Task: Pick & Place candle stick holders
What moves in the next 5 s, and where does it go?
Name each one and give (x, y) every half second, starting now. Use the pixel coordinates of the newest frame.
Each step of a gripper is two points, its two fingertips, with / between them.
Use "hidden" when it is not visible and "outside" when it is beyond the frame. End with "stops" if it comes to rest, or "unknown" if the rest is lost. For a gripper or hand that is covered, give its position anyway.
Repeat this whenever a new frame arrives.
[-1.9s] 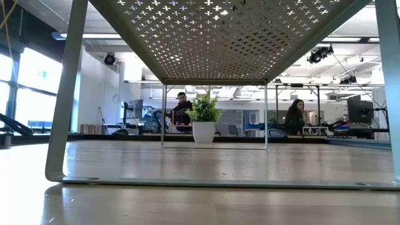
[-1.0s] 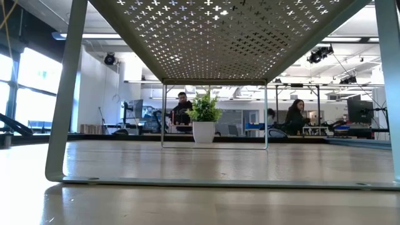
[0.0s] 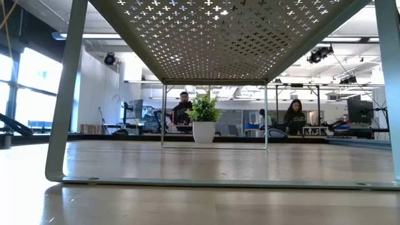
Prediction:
robot's right gripper: outside outside outside outside outside outside outside/(294, 0) outside/(292, 3) outside/(287, 1) outside outside

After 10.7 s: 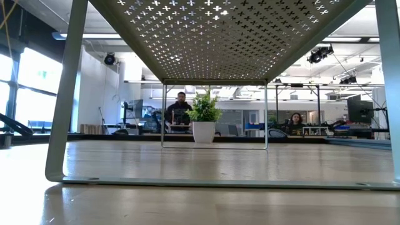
robot's left gripper: outside outside outside outside outside outside outside (77, 14)/(77, 14) (66, 3)/(66, 3) (46, 15)/(46, 15) (30, 19)/(30, 19)
robot's right gripper: outside outside outside outside outside outside outside outside outside outside (359, 19)/(359, 19)

